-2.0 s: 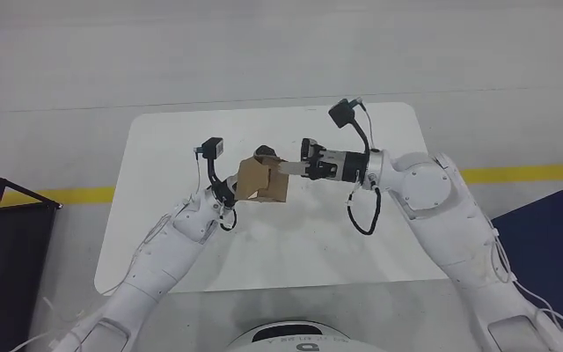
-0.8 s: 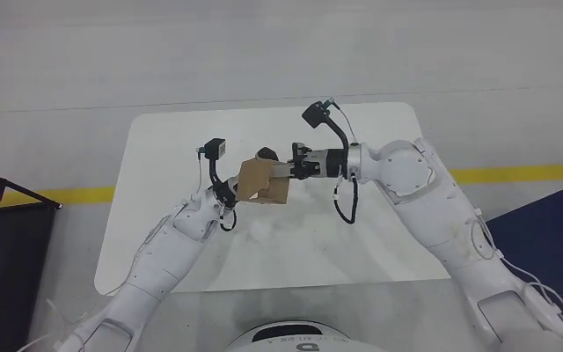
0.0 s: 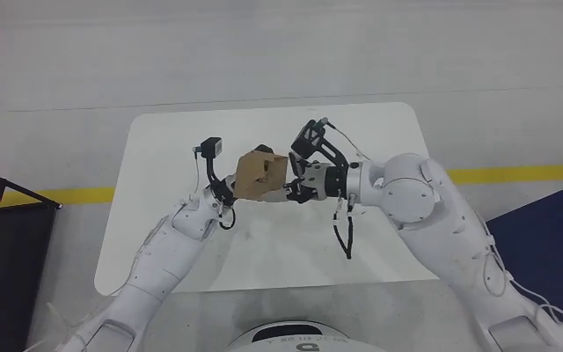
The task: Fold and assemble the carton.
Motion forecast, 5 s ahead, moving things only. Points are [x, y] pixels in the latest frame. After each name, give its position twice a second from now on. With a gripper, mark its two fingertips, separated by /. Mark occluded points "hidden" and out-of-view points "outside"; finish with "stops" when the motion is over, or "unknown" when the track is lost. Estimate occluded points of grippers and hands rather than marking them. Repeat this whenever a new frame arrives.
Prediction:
robot's left gripper: [271, 150]/[266, 168] [269, 149]/[264, 166] [270, 149]/[263, 166] [267, 151]/[259, 166] [256, 149]/[253, 163] [262, 152]/[262, 168] [259, 150]/[257, 164] stops
robot's right gripper: [264, 199]/[288, 161] [263, 188]/[281, 154] [264, 185]/[286, 154] [277, 173]/[298, 141] [299, 167]/[318, 126] [270, 176]/[278, 139] [273, 148]/[284, 125] [277, 163]/[294, 140] [269, 157]/[288, 137] [261, 169]/[281, 149] [257, 165]/[280, 144]

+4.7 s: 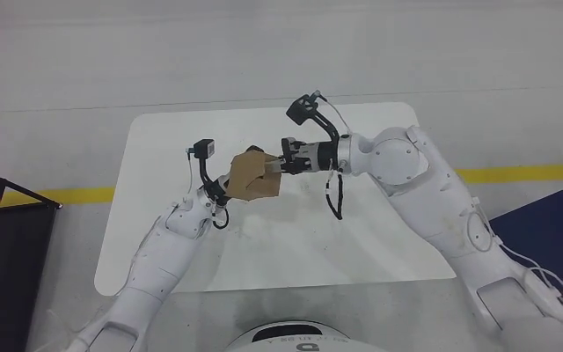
robot's right gripper: [260, 169]/[282, 148] [261, 161]/[283, 140] [263, 191]/[286, 152] [256, 184]/[279, 147] [248, 192]/[276, 151] [249, 180]/[277, 139] [257, 168]/[283, 132] [261, 160]/[283, 132] [250, 165]/[272, 137] [250, 165]/[272, 127] [253, 178]/[277, 140]

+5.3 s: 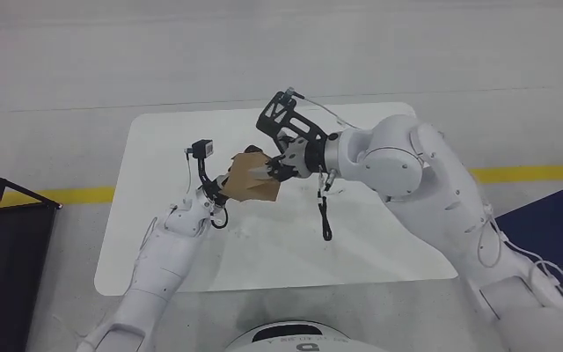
brown cardboard carton: [251, 177] [250, 178] [249, 177] [249, 177] [248, 177] [244, 177] [239, 177] stops
robot's right gripper: [248, 178]/[273, 140] [251, 172]/[279, 134] [259, 180]/[287, 142] [261, 176]/[289, 141] [261, 176]/[291, 142] [258, 178]/[288, 142] [254, 175]/[284, 142] [251, 173]/[282, 137] [260, 178]/[291, 142] [251, 171]/[280, 138] [246, 168]/[277, 134]

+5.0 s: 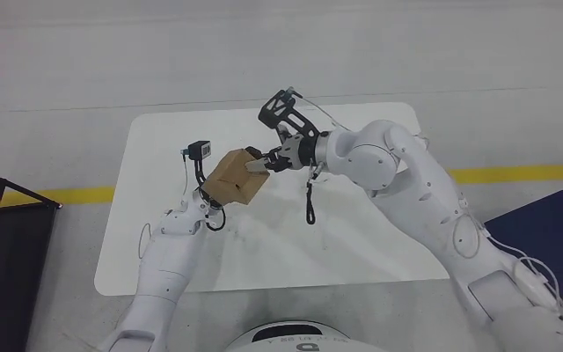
brown cardboard carton: [236, 177] [234, 177] [233, 176] [248, 177] [277, 180] [314, 185] [314, 188] [314, 188] [312, 186] [311, 184] [301, 166]
robot's left gripper: [260, 152]/[249, 166] [261, 153]/[251, 167] [261, 152]/[250, 167] [260, 151]/[251, 165] [276, 130]/[290, 165] [299, 138]/[312, 189] [218, 120]/[245, 152] [195, 142]/[222, 176] stops
robot's right gripper: [246, 168]/[277, 134] [239, 175]/[270, 136] [240, 172]/[272, 133] [262, 176]/[294, 136] [333, 171]/[359, 143] [356, 192]/[380, 169] [336, 192]/[363, 165] [308, 234]/[340, 196] [308, 225]/[333, 182] [312, 198]/[319, 180] [314, 160]/[315, 160]

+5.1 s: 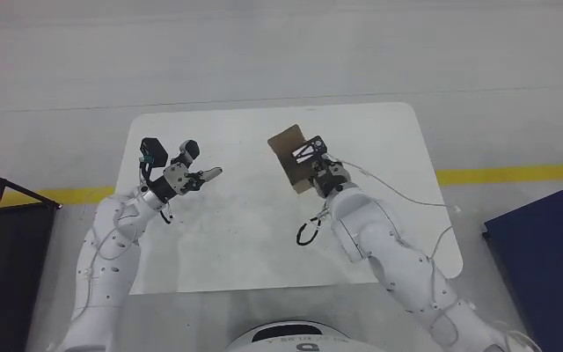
brown cardboard carton: [298, 160] [281, 172] [276, 185] [276, 185] [276, 185] [276, 186] [277, 186] [278, 186] [281, 188] [286, 180] [286, 180]
robot's left gripper: [195, 143]/[223, 176] [195, 143]/[223, 176] [195, 143]/[223, 176] [195, 143]/[223, 176] [195, 143]/[223, 176] [195, 143]/[223, 176] [195, 143]/[223, 176] [195, 143]/[223, 176] [195, 143]/[223, 176] [220, 149]/[243, 196] [218, 152]/[238, 201]
robot's right gripper: [314, 159]/[315, 158] [295, 172]/[297, 171] [277, 189]/[321, 170] [291, 180]/[315, 174] [279, 181]/[301, 175] [277, 189]/[307, 178] [277, 190]/[307, 178] [283, 185]/[291, 181] [290, 183]/[292, 183] [279, 185]/[317, 175] [289, 194]/[325, 175]

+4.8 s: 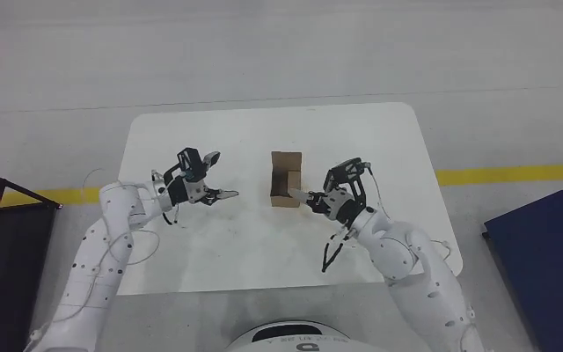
robot's left gripper: [218, 152]/[238, 201] [238, 169]/[255, 211] [238, 172]/[258, 213] [244, 161]/[271, 200] [236, 165]/[263, 188] [246, 180]/[281, 186] [246, 180]/[274, 180] [249, 177]/[273, 180] [243, 184]/[269, 187] [265, 184]/[286, 188] [274, 181]/[280, 182]
robot's right gripper: [289, 193]/[323, 175] [289, 194]/[325, 175] [285, 196]/[318, 177] [289, 189]/[312, 175] [289, 186]/[313, 175] [288, 182]/[310, 173] [287, 182]/[309, 173] [283, 183]/[306, 174] stops

